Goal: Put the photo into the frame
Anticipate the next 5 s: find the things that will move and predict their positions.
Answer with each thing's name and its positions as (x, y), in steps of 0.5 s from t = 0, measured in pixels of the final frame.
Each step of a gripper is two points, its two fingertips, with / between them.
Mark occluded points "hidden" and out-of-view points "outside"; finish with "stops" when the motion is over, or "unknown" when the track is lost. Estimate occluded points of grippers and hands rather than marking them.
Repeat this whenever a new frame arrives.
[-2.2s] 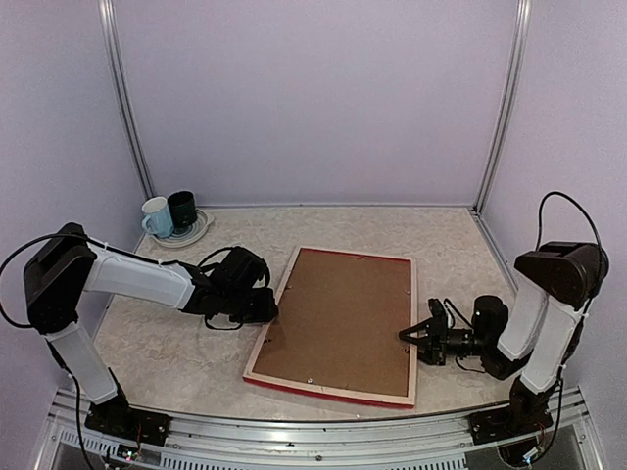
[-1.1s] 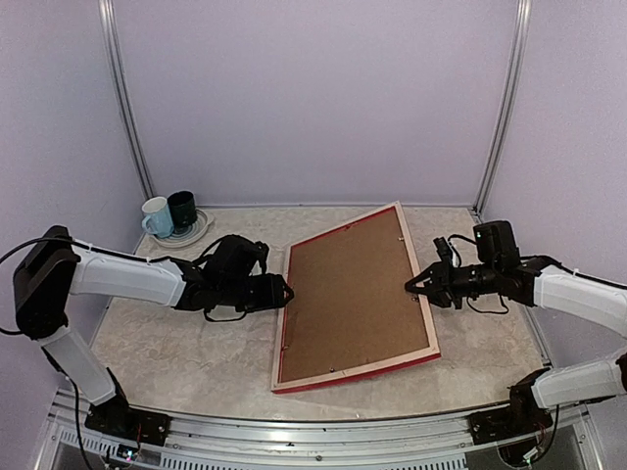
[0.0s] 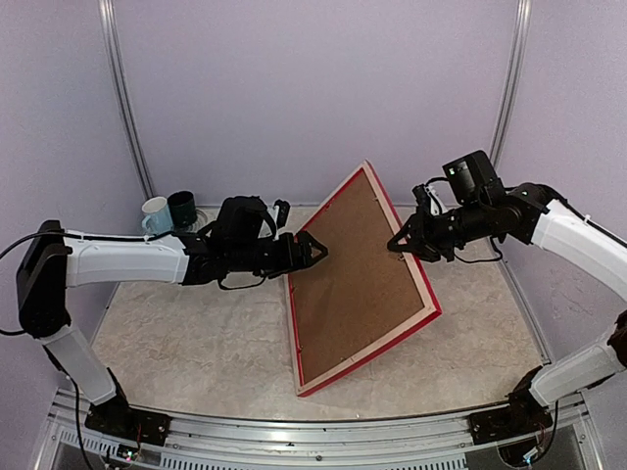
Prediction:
red picture frame with sunset photo: (353, 280) (343, 279) (341, 277) (332, 272) (322, 269) (313, 268) (302, 266) (292, 264) (282, 265) (267, 266) (255, 267)
robot's left gripper: (299, 261)/(326, 251) (253, 290)/(276, 281) (265, 307)/(278, 302) (276, 304)/(288, 299) (278, 302)/(291, 298) (273, 291)/(287, 287) (259, 229)/(275, 220) (252, 218)/(274, 201) (247, 198)/(267, 177) (248, 199)/(267, 176) (244, 199)/(261, 178)
robot's right gripper: (389, 245)/(395, 250) (376, 243)/(383, 247) (372, 240)/(379, 244) (349, 218)/(361, 226) (334, 215)/(347, 224) (321, 212)/(334, 221) (311, 207)/(323, 217) (290, 207)/(302, 217) (276, 206)/(287, 217) (256, 205)/(269, 217) (263, 232)/(277, 243)

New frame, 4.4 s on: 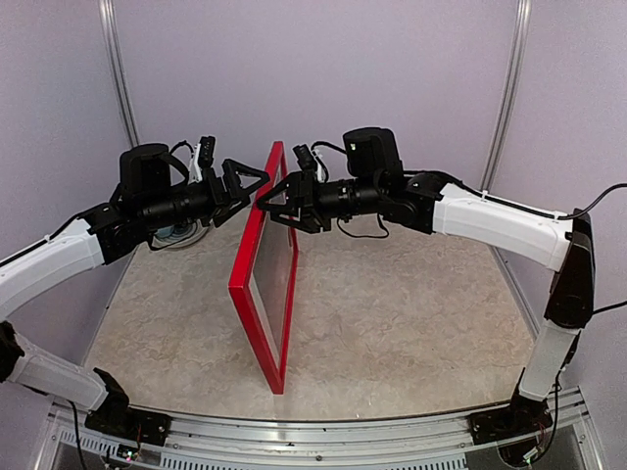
red picture frame with sunset photo: (268, 265) (257, 267) (246, 270) (250, 275) (259, 284) (272, 297) (284, 303) (294, 309) (305, 317) (315, 323) (320, 326)
robot's left gripper: (248, 199)/(267, 176) (245, 199)/(262, 178) (226, 205)/(242, 190) (214, 217)/(226, 208) (211, 244)/(222, 238) (212, 270)/(222, 263) (217, 285)/(226, 278) (227, 295)/(237, 288) (237, 313)/(251, 304) (243, 325)/(263, 313) (248, 331)/(268, 320)
robot's right gripper: (257, 205)/(270, 217) (257, 223)/(271, 235) (310, 258)/(324, 269) (322, 275)/(338, 285) (328, 283)/(344, 293) (340, 287)/(362, 296) (354, 282)/(376, 287) (355, 331)/(377, 329) (361, 377)/(379, 367) (362, 405)/(381, 392) (366, 411)/(387, 399)

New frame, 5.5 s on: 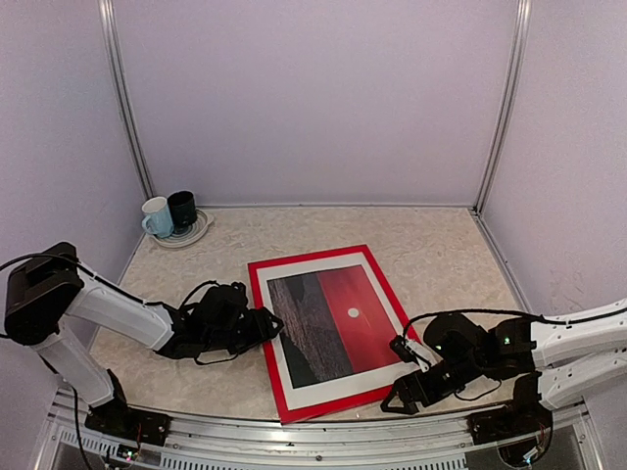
red picture frame with sunset photo: (335, 327) (346, 324) (355, 316) (352, 308) (343, 300) (328, 296) (319, 291) stops
robot's left gripper: (262, 334)/(282, 323) (276, 337)/(297, 327) (294, 342)/(315, 332) (291, 342)/(312, 334) (268, 326)/(290, 317) (238, 314)/(261, 304) (215, 307)/(237, 296) (204, 291)/(229, 277) (212, 264)/(237, 251) (223, 274)/(247, 262) (229, 282)/(252, 270)
robot's right gripper: (382, 409)/(405, 399) (390, 393)/(419, 388) (412, 352)/(442, 357) (417, 339)/(439, 343) (415, 323)/(433, 326) (404, 310)/(420, 309) (395, 298)/(413, 291) (396, 290)/(414, 281) (398, 291)/(424, 286) (393, 297)/(421, 302) (386, 285)/(411, 294)

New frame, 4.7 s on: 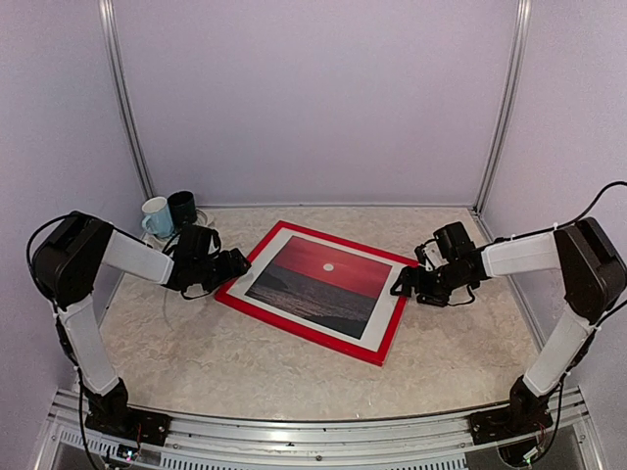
red picture frame with sunset photo: (320, 289) (325, 290) (334, 291) stops
robot's left gripper: (226, 277)/(249, 264) (232, 290)/(255, 278) (241, 307)/(262, 295) (246, 315)/(267, 302) (242, 319)/(265, 307) (239, 320)/(262, 307) (216, 312)/(243, 296) (188, 268)/(219, 257) (155, 268)/(188, 267) (120, 255)/(154, 251) (122, 254)/(156, 251)
robot's right gripper: (392, 291)/(417, 299) (387, 279)/(412, 288) (392, 274)/(418, 282) (394, 272)/(421, 280) (390, 271)/(418, 279) (387, 268)/(414, 277) (398, 271)/(428, 278) (435, 268)/(466, 267) (477, 249)/(512, 243) (482, 252)/(517, 247) (490, 248)/(526, 248)

